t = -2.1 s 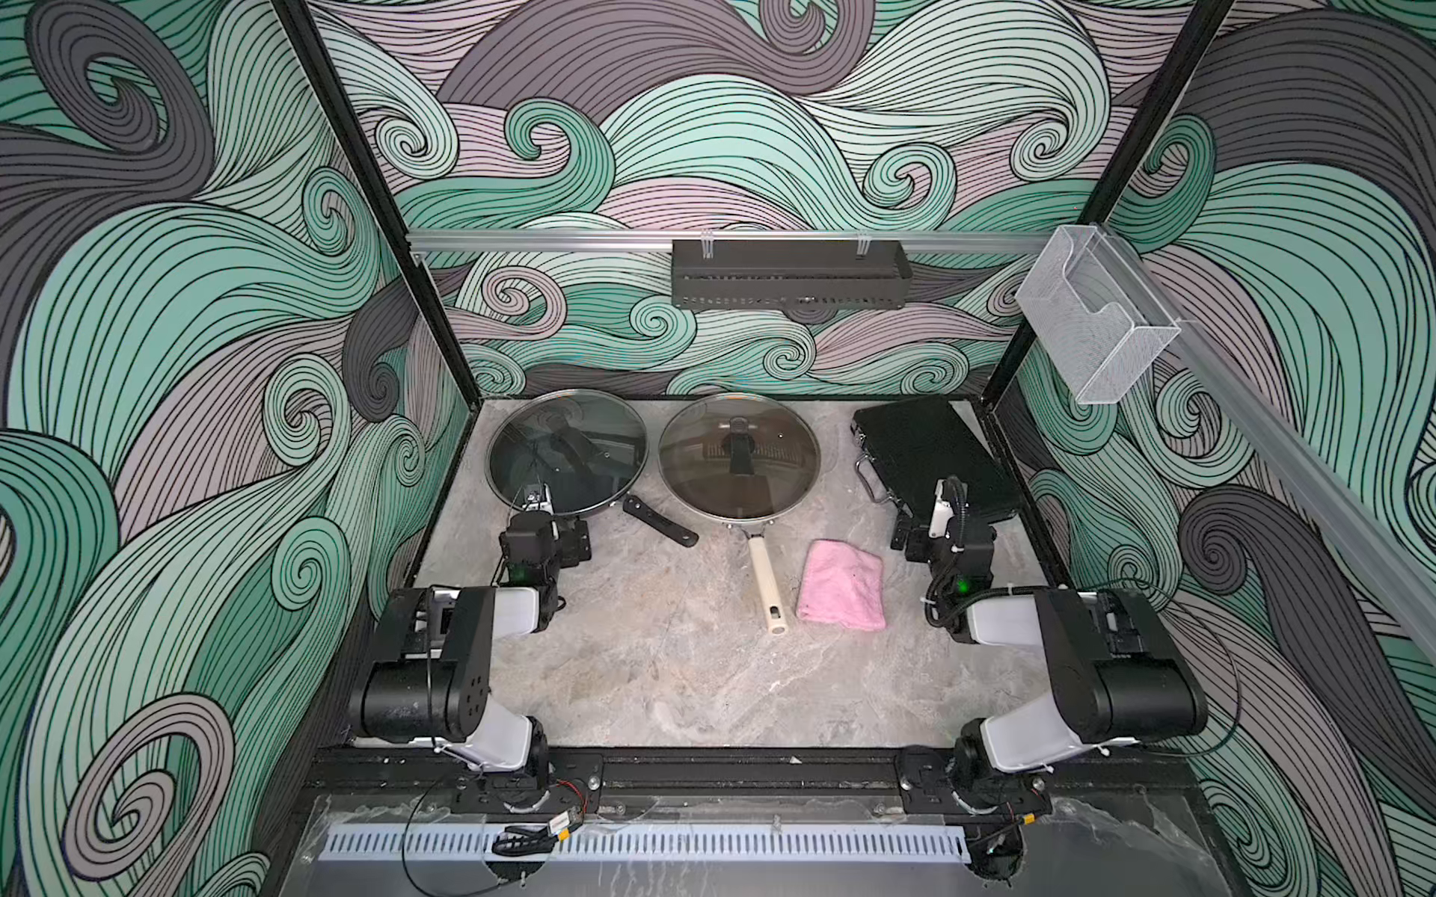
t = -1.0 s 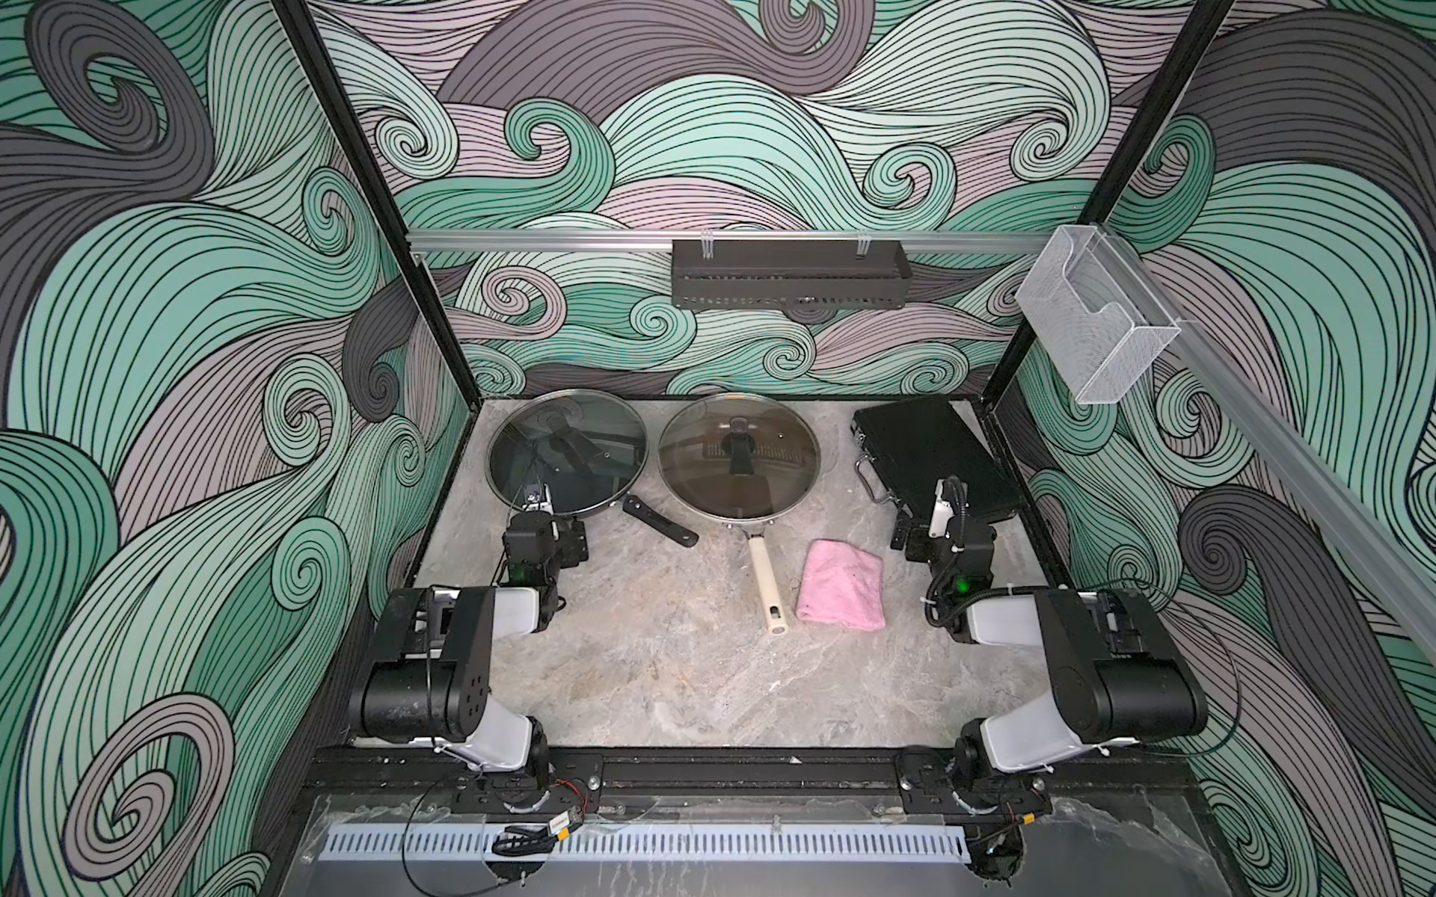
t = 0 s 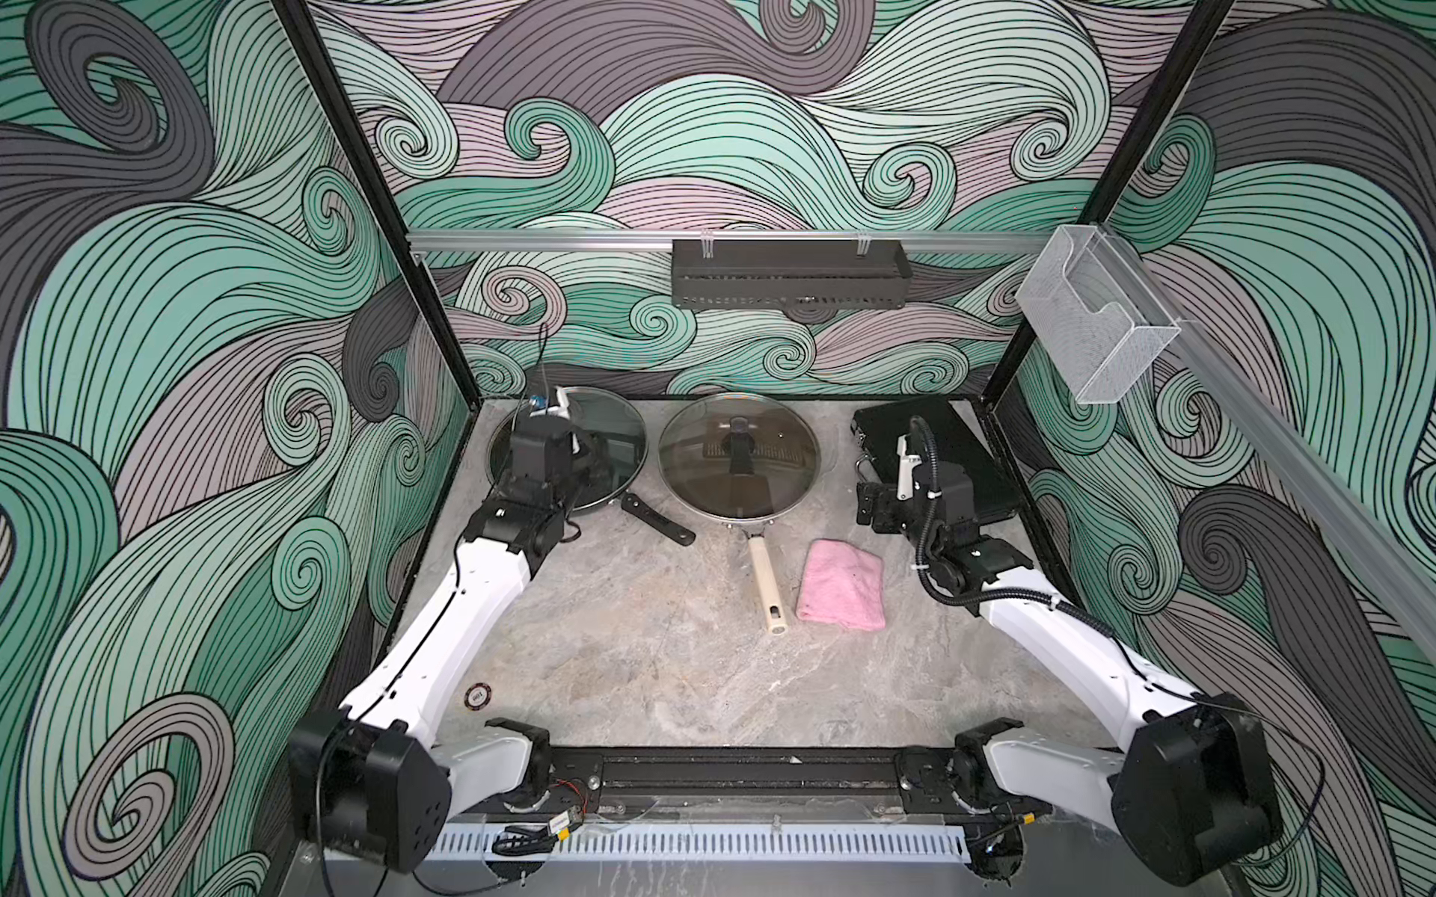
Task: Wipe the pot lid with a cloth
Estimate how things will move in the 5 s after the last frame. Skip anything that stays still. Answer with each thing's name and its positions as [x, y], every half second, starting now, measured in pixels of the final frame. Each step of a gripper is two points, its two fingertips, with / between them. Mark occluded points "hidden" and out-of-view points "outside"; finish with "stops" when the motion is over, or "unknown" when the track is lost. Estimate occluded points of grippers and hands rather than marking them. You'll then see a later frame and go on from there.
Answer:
robot's left gripper: [574, 448]/[605, 440] [689, 416]/[719, 417] [716, 420]/[749, 424] [726, 434]/[759, 439] [728, 432]/[754, 438] [725, 428]/[751, 438] [722, 433]/[748, 443] stops
robot's right gripper: [860, 486]/[913, 487] [853, 494]/[904, 500] [840, 498]/[888, 506] [836, 505]/[882, 514] stops

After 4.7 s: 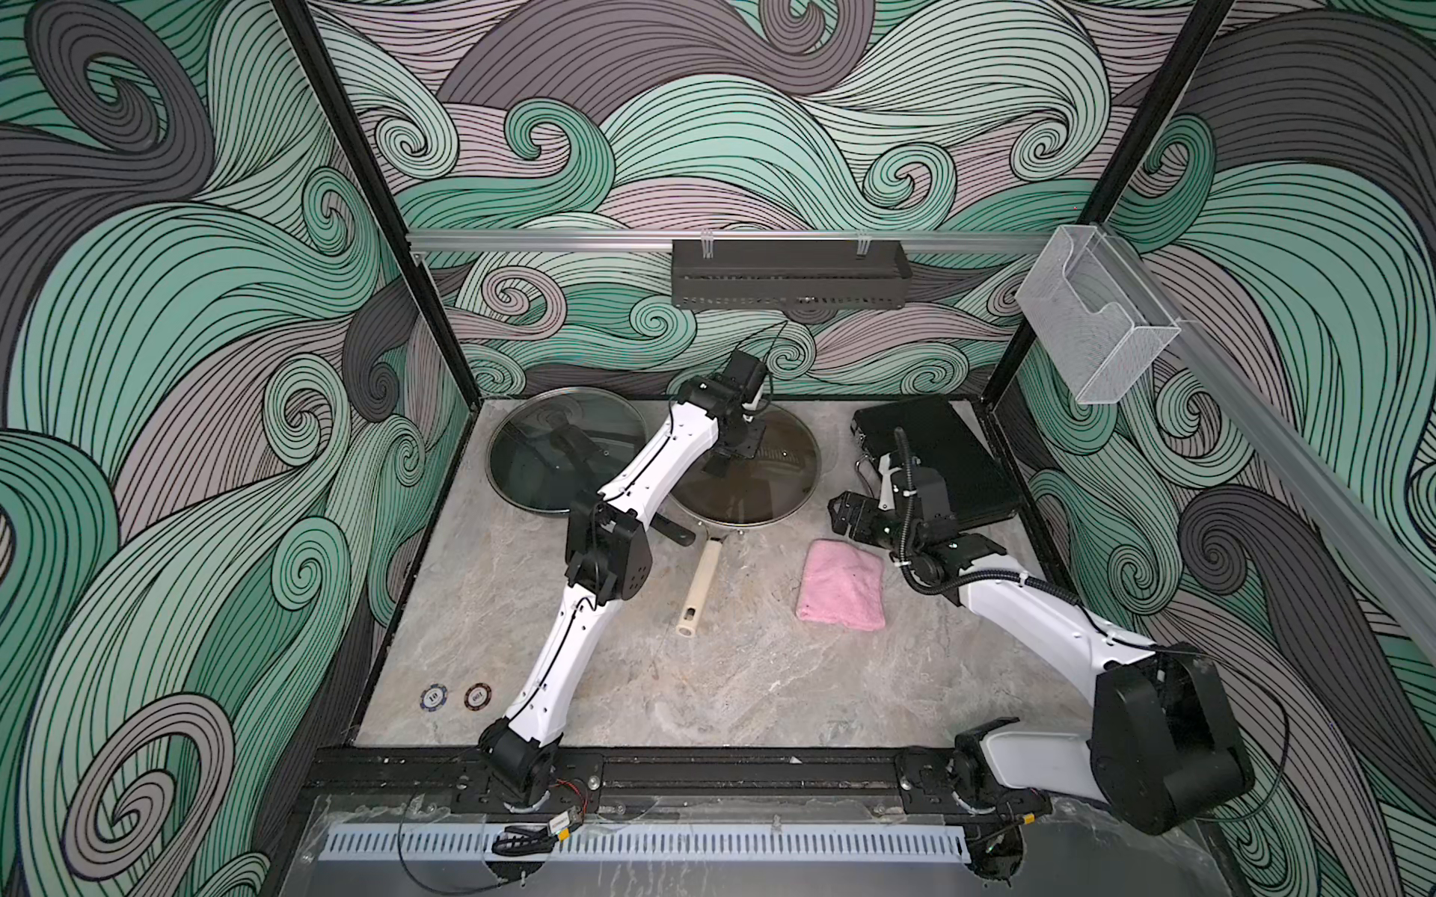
glass pot lid: [738, 460] [736, 460] [737, 445] [725, 445] [697, 463] [678, 480] [674, 482] [687, 467] [708, 454] [719, 444] [722, 440]
pink cloth: [841, 585] [841, 585] [841, 585] [841, 585] [841, 585] [841, 585] [835, 580] [826, 528] [804, 466] [770, 443] [734, 404]
robot's left gripper: [731, 441]/[745, 446] [726, 437]/[741, 441] [726, 418]/[742, 422] [714, 420]/[731, 424] [677, 441]/[696, 444] [651, 469]/[670, 472] [645, 472]/[662, 471] [652, 460]/[667, 455] [675, 446]/[686, 440] [681, 441]/[691, 433] [686, 437]/[695, 429]
robot's right gripper: [830, 505]/[874, 516] [834, 501]/[878, 513] [836, 500]/[881, 512] [855, 505]/[900, 518] [837, 572]/[885, 577] [821, 591]/[865, 590] [835, 591]/[838, 591] [830, 528]/[832, 528] [807, 471]/[807, 471] [770, 463]/[770, 462] [729, 417]/[729, 417]

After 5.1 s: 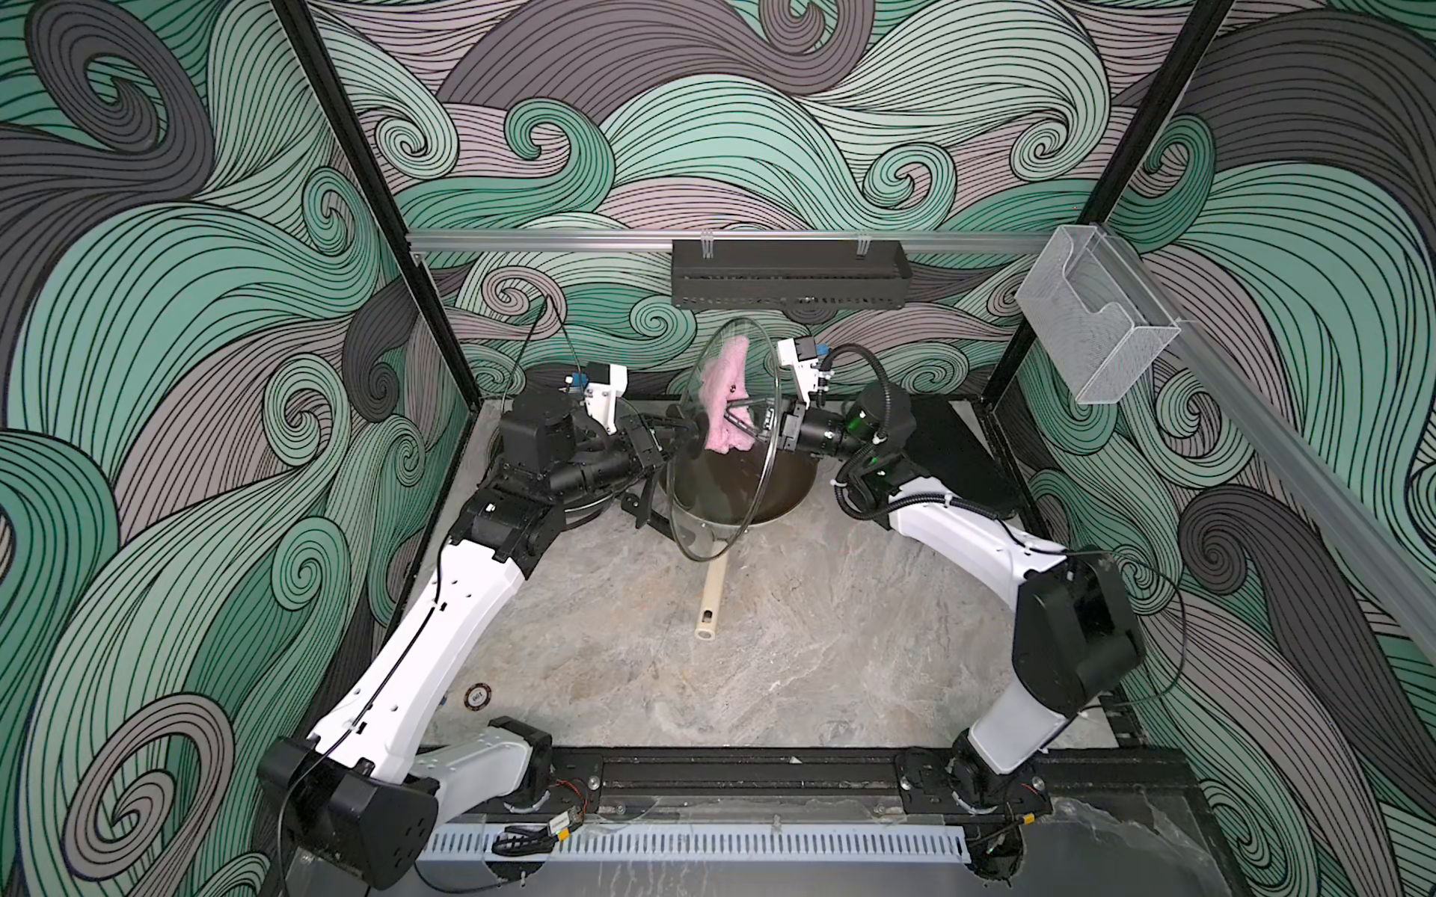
glass pot lid: [722, 440] [725, 429] [726, 418] [725, 417] [725, 427] [727, 422] [731, 408] [729, 403] [725, 421] stops
pink cloth: [727, 395] [709, 418] [725, 463] [748, 431] [735, 375] [714, 376] [702, 423] [720, 445] [756, 420] [741, 378] [717, 388]
robot's left gripper: [687, 436]/[696, 428] [689, 428]/[698, 420] [689, 413]/[698, 405] [688, 416]/[698, 407] [689, 427]/[699, 419] [693, 422]/[702, 414] [694, 405]/[702, 397] [688, 400]/[697, 392] [688, 416]/[698, 407] stops
robot's right gripper: [721, 407]/[721, 406] [696, 428]/[696, 429] [721, 480]/[721, 480] [757, 439]/[757, 439] [738, 373]/[738, 373] [700, 383]/[701, 383] [687, 431]/[688, 431] [716, 460]/[716, 461] [755, 442]/[755, 441] [745, 379]/[745, 379] [703, 397]/[704, 397]

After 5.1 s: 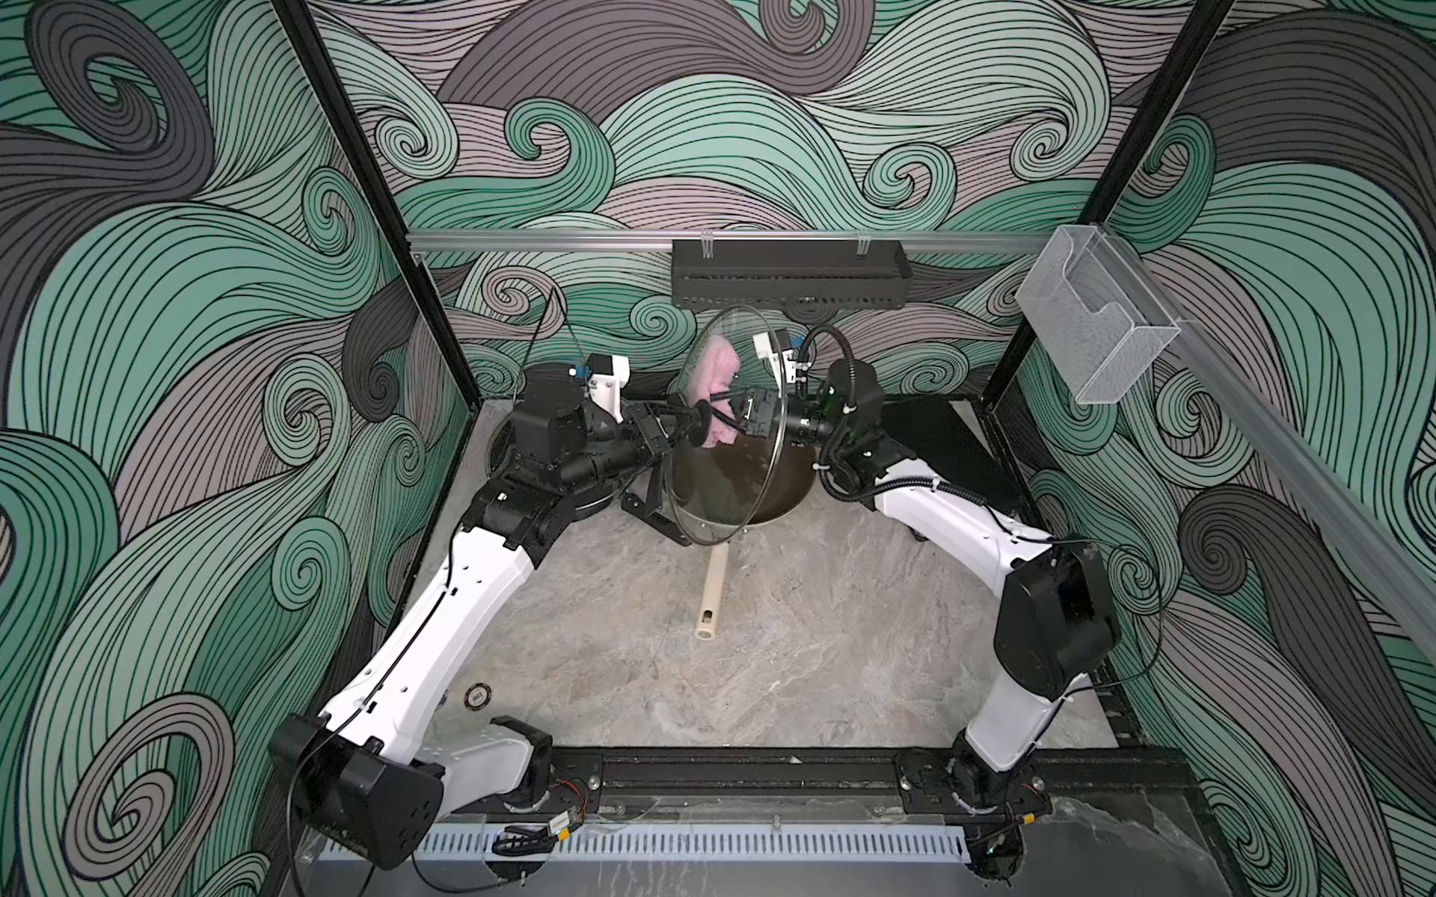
pink cloth: [714, 390] [731, 426] [767, 383] [727, 357] [703, 388] [707, 455] [765, 417] [752, 359] [711, 411] [720, 458] [788, 466]
robot's right gripper: [702, 402]/[703, 403] [729, 435]/[730, 435] [767, 397]/[767, 396] [719, 362]/[720, 362] [689, 401]/[690, 401] [703, 464]/[704, 464] [765, 428]/[766, 428] [751, 365]/[752, 366] [692, 409]/[692, 409] [710, 488]/[710, 489] [797, 470]/[798, 470]

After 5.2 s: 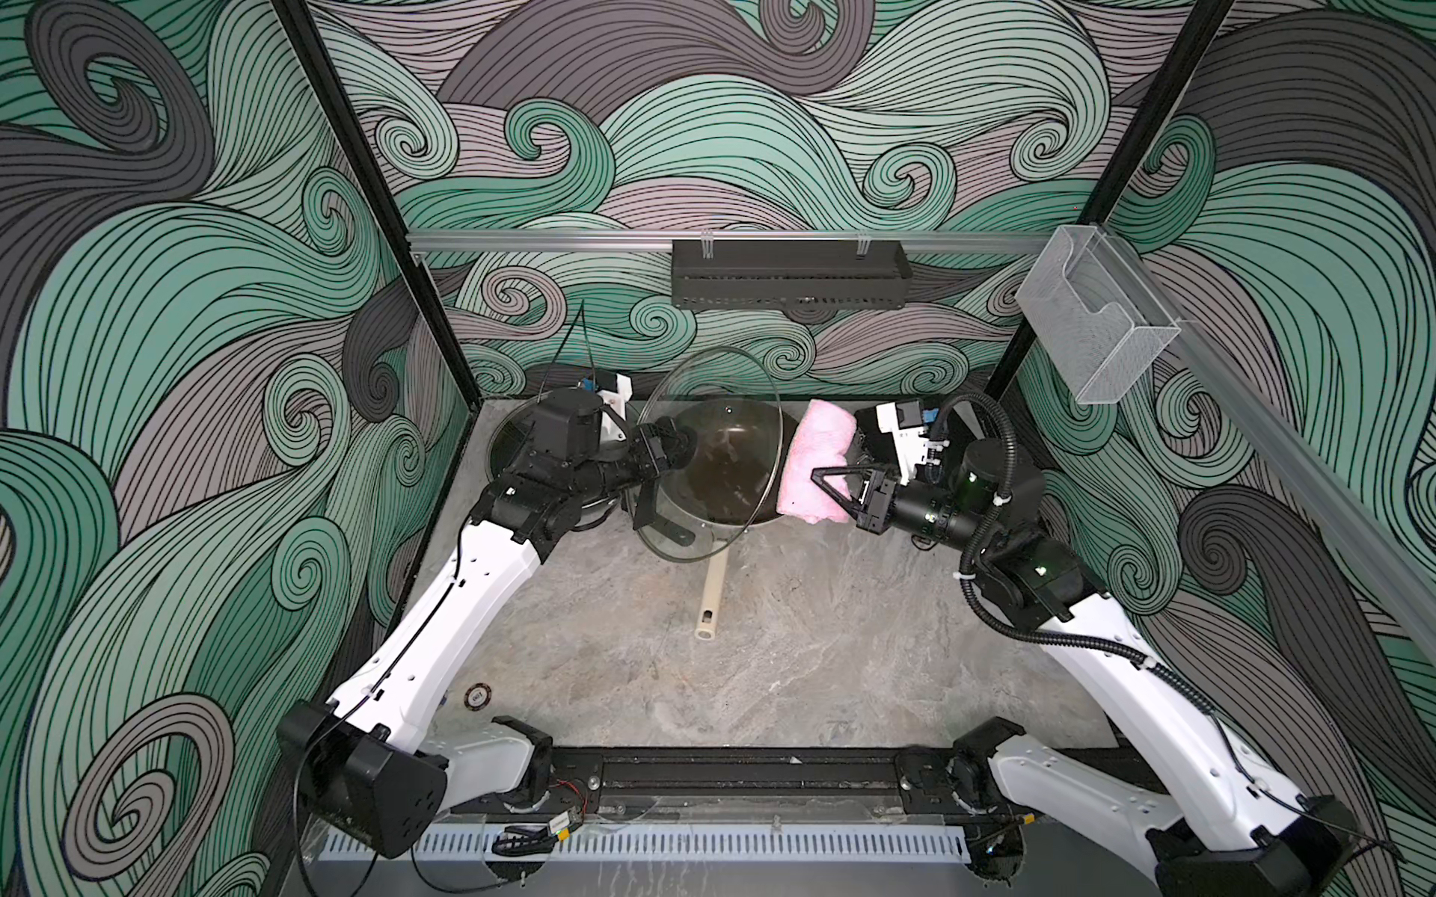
glass pot lid: [705, 453] [703, 480] [702, 502] [705, 523] [716, 547] [723, 558] [719, 540] [718, 508] [724, 484] [724, 471] [716, 484]
pink cloth: [817, 462] [808, 490] [786, 520] [767, 525] [755, 483] [734, 462] [767, 480] [767, 529] [721, 553] [712, 538] [763, 498]
robot's left gripper: [672, 446]/[686, 440] [676, 469]/[692, 467] [699, 484]/[717, 489] [700, 502]/[718, 511] [703, 523]/[720, 533] [711, 532]/[727, 543] [704, 513]/[721, 523] [711, 485]/[729, 493] [716, 471]/[736, 476] [708, 461]/[727, 463] [705, 459]/[725, 462]
robot's right gripper: [814, 473]/[815, 473] [807, 500]/[810, 499] [781, 532]/[784, 531] [769, 538]/[772, 538] [752, 484]/[755, 484] [713, 478]/[716, 478] [770, 488]/[773, 488] [766, 545]/[769, 545] [710, 563]/[712, 562] [691, 543]/[694, 543] [755, 517]/[757, 518]

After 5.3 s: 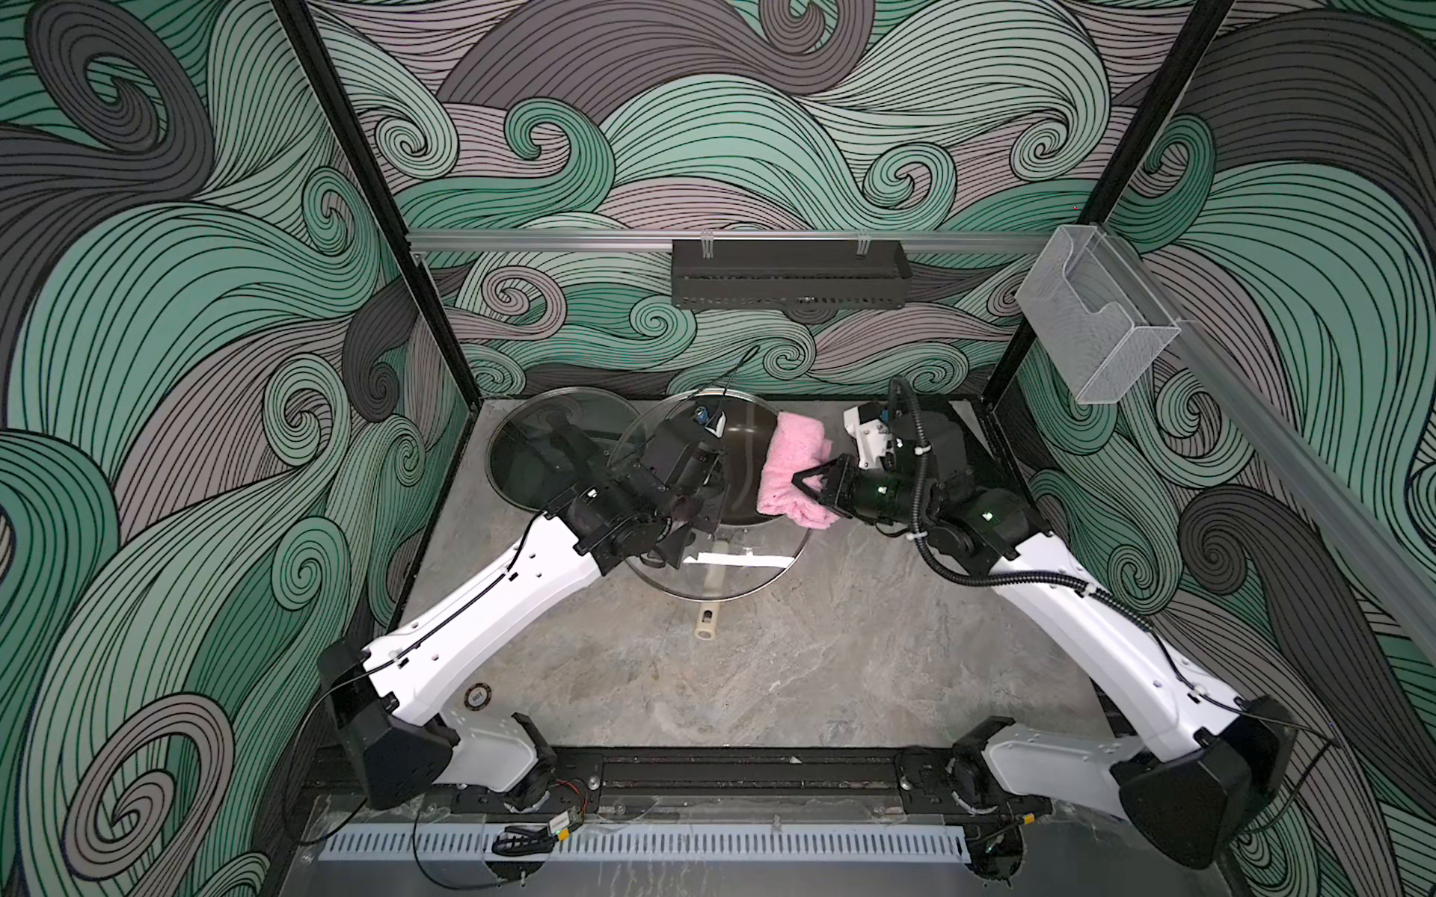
glass pot lid: [711, 493] [722, 550] [726, 580] [733, 591] [725, 564] [711, 511] [711, 480] [711, 459] [716, 490] [721, 533] [727, 576]
pink cloth: [797, 471] [762, 486] [731, 500] [717, 501] [773, 485] [784, 538] [720, 568] [694, 563] [698, 536] [707, 506] [716, 475]
robot's left gripper: [699, 479]/[719, 486] [713, 527]/[727, 541] [718, 551]/[728, 569] [725, 562]/[734, 582] [716, 535]/[727, 554] [706, 494]/[721, 509] [708, 471]/[726, 482] [700, 458]/[720, 464] [698, 463]/[717, 471] [705, 506]/[722, 518] [715, 544]/[728, 561]
robot's right gripper: [794, 481]/[796, 482] [765, 492]/[768, 492] [720, 516]/[723, 517] [704, 519]/[707, 519] [772, 493]/[775, 494] [784, 550]/[786, 550] [712, 573]/[714, 573] [686, 554]/[688, 554] [750, 527]/[752, 527] [762, 463]/[765, 464] [715, 489]/[717, 489]

